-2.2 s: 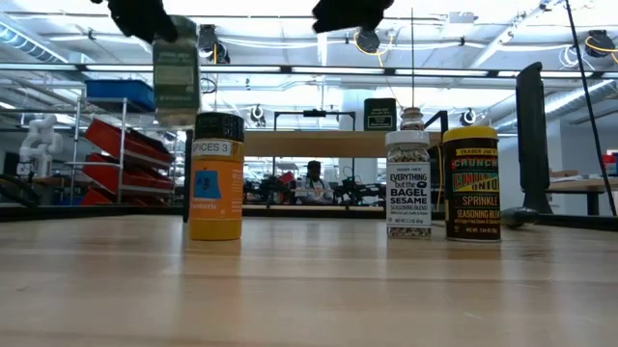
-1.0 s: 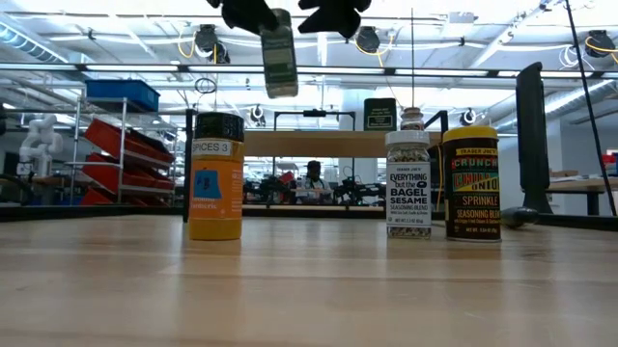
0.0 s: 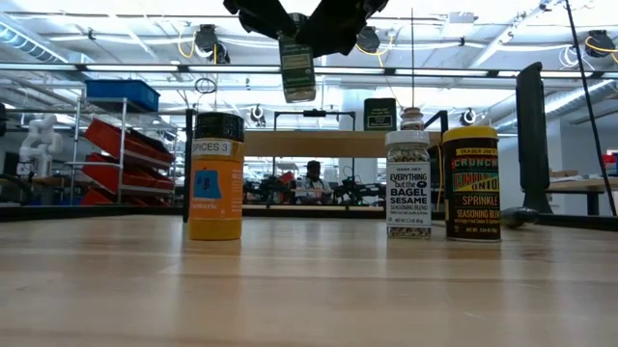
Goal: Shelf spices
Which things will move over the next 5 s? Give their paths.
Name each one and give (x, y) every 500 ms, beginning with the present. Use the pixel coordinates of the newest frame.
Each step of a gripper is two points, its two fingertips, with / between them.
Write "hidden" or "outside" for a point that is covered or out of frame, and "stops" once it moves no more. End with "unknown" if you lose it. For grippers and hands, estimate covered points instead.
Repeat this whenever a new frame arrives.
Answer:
green-labeled spice jar: (296, 58) (297, 60) (297, 63) (314, 74) (330, 84) (339, 98) (343, 107) (344, 109) (345, 109) (349, 109) (351, 110)
robot's left gripper: (294, 40)/(292, 29) (294, 40)/(292, 30) (302, 32)/(303, 19) (279, 15)/(286, 5) (271, 13)/(279, 3) stops
robot's right gripper: (299, 42)/(299, 58) (298, 44)/(298, 55) (300, 48)/(300, 58) (320, 50)/(320, 59) (335, 67)/(336, 73) (339, 93)/(339, 99) (343, 98)/(343, 103) (345, 101)/(344, 107) (346, 102)/(345, 108) (352, 96)/(352, 102) (353, 88)/(353, 95)

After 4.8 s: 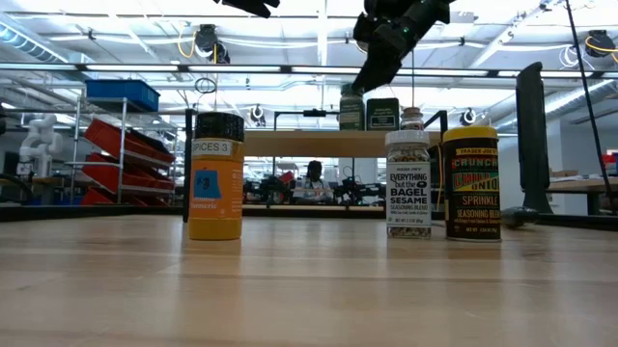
white bagel seasoning jar: (408, 185) (408, 185) (408, 185) (408, 185) (408, 185) (408, 185) (408, 185) (408, 185) (408, 185) (407, 184) (392, 156)
robot's left gripper: (270, 15)/(278, 5) (270, 15)/(278, 5) (270, 15)/(278, 5) (271, 15)/(277, 5) (274, 14)/(278, 2) (274, 14)/(278, 3) (276, 11)/outside (276, 11)/outside (276, 11)/outside (276, 11)/outside (309, 29)/(309, 7)
robot's right gripper: (354, 88)/(353, 95) (355, 90)/(354, 96) (364, 71)/(364, 77) (401, 17)/(396, 38) (414, 74)/(413, 93) (408, 105)/(409, 127) (405, 147)/(406, 162) (403, 148)/(403, 162) (411, 155)/(412, 167) (409, 159)/(409, 166) (395, 130)/(394, 140)

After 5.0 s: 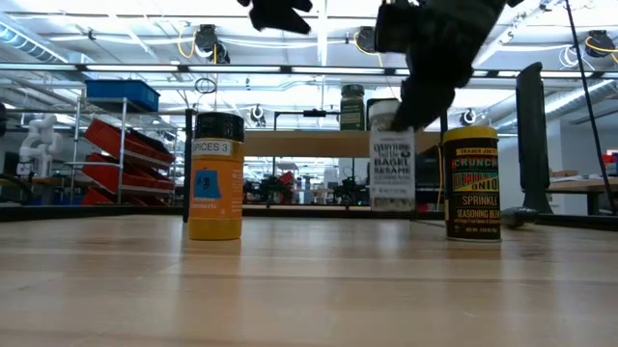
white bagel seasoning jar: (392, 156) (368, 111) (366, 110) (365, 109) (363, 107) (364, 108) (362, 110) (341, 69) (313, 40) (291, 63) (286, 95)
robot's left gripper: (309, 29)/(309, 7) (328, 84)/(328, 63) (348, 104)/(353, 84) (363, 101)/(366, 78) (363, 101)/(365, 81) (363, 99)/(365, 85) (361, 102)/(362, 88) (351, 76)/(351, 60) (307, 15)/(307, 4) (289, 51)/(289, 44) (290, 93)/(289, 87)
robot's right gripper: (395, 130)/(394, 140) (374, 84)/(371, 97) (373, 83)/(370, 95) (371, 81)/(368, 94) (370, 80)/(367, 93) (371, 81)/(367, 94) (375, 68)/(370, 87) (415, 36)/(410, 58) (433, 27)/(421, 51) stops

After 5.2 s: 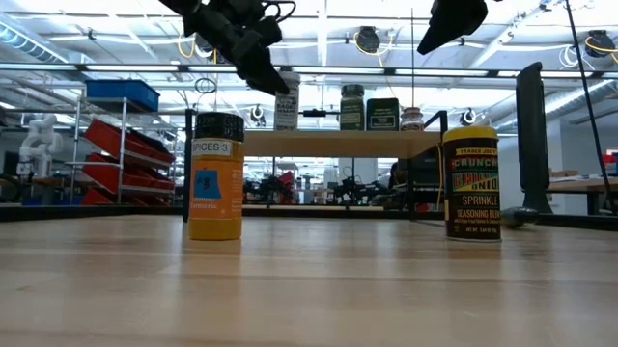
white bagel seasoning jar: (287, 102) (280, 108) stops
robot's left gripper: (288, 96)/(287, 91) (281, 105)/(280, 99) (280, 106)/(279, 99) (278, 102)/(276, 95) (273, 102)/(272, 98) (259, 76)/(259, 73) (225, 35)/(213, 8) (191, 71)/(172, 38) (229, 104)/(217, 85) (229, 148)/(214, 146) (236, 142)/(225, 140)
robot's right gripper: (433, 28)/(420, 52) (433, 28)/(420, 52) (433, 28)/(420, 52) (433, 28)/(420, 52) (432, 28)/(420, 52) (432, 28)/(420, 52) (433, 28)/(420, 52) (429, 24)/(416, 48) (421, 18)/(408, 42) stops

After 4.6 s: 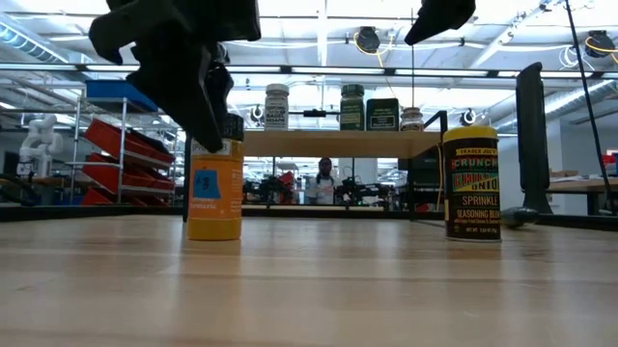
orange turmeric bottle: (216, 176) (225, 166) (285, 43) (301, 34) (304, 47) (310, 63) (307, 71) (309, 71) (311, 93) (314, 101) (318, 107)
robot's left gripper: (230, 148)/(215, 147) (238, 139)/(227, 135) (289, 23)/(288, 4) (300, 16)/(305, 7) (302, 31)/(307, 22) (310, 47)/(315, 39) (306, 55)/(312, 49) (308, 55)/(313, 48) (309, 76)/(314, 70) (314, 94)/(320, 88) (318, 94)/(324, 87)
robot's right gripper: (421, 18)/(407, 42) (420, 17)/(406, 41) (423, 20)/(409, 44) (440, 46)/(429, 70) (482, 113)/(466, 121) (470, 143)/(458, 149) stops

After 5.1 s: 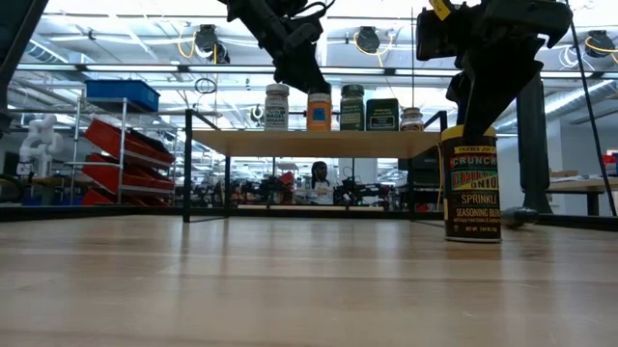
dark seasoning canister with yellow lid: (471, 184) (471, 184) (438, 141) (378, 76) (351, 49) (348, 48) (347, 53) (346, 58) stops
robot's left gripper: (318, 94)/(324, 87) (317, 92)/(324, 85) (308, 45)/(314, 36) (295, 22)/(298, 6) (322, 28)/(325, 14) (329, 20)/(331, 1) (339, 47)/(344, 33) (344, 62)/(350, 46) (346, 64)/(352, 50) stops
robot's right gripper: (468, 142)/(459, 150) (468, 142)/(459, 150) (440, 99)/(431, 113) (372, 11)/(368, 31) (359, 10)/(355, 27) (359, 9)/(355, 26) (359, 10)/(355, 27) (353, 21)/(349, 36) stops

